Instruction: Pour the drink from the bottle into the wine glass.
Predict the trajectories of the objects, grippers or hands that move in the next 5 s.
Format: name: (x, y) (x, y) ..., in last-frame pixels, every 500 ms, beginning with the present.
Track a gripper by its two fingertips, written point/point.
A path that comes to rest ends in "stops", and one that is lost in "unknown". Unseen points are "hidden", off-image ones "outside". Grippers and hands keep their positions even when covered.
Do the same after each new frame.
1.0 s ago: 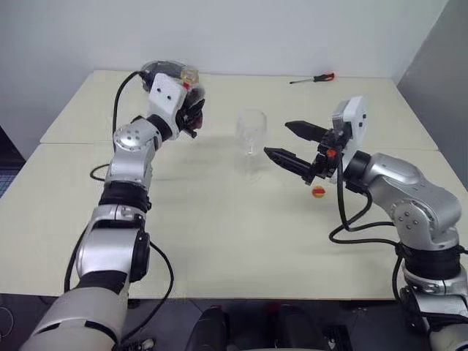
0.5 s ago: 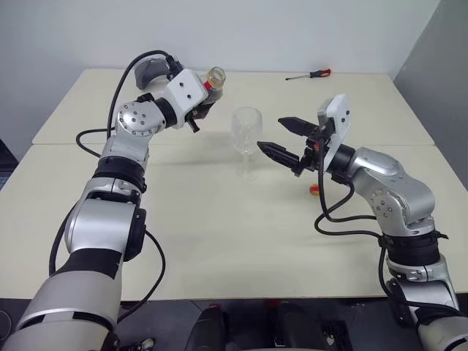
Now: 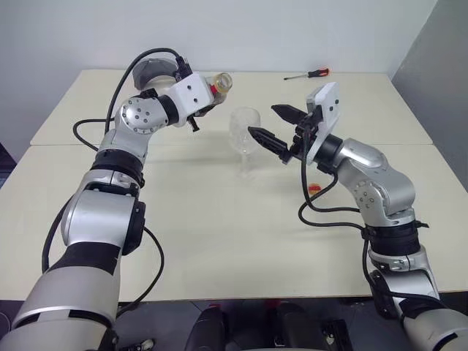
clear plastic drink bottle: (204, 95) (201, 94) (199, 88) (198, 81) (199, 74) (199, 73) (198, 71) (197, 69) (197, 69) (197, 69) (197, 63)
left gripper: (197, 83)/(214, 104) (197, 80)/(208, 103) (197, 74)/(203, 98) (199, 67)/(199, 92) (202, 61)/(199, 86) (203, 59)/(197, 84) (203, 57)/(195, 82) (203, 55)/(193, 80) (203, 55)/(193, 80) (203, 55)/(192, 79) (205, 50)/(192, 73)
right gripper: (247, 128)/(271, 107) (244, 124)/(269, 102) (244, 123)/(268, 102) (244, 122)/(268, 102) stops

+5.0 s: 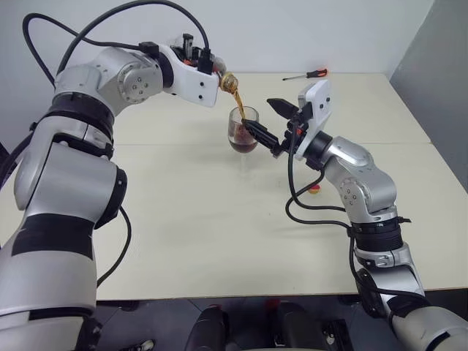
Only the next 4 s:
clear plastic drink bottle: (197, 63) (195, 62) (197, 59) (188, 61) (176, 61) (165, 62) (165, 109) (169, 135) (173, 156)
left gripper: (205, 50)/(192, 73) (203, 49)/(189, 72) (205, 47)/(190, 69) (189, 50)/(188, 68) (169, 53)/(184, 65) (150, 57)/(181, 62) (151, 105)/(181, 108) (157, 132)/(187, 132) (162, 155)/(192, 155)
right gripper: (241, 119)/(266, 100) (241, 119)/(265, 100) (241, 119)/(265, 100) (248, 138)/(272, 118) (257, 162)/(279, 139) (266, 186)/(287, 161) (266, 199)/(284, 171) (263, 194)/(282, 166) (262, 190)/(282, 162)

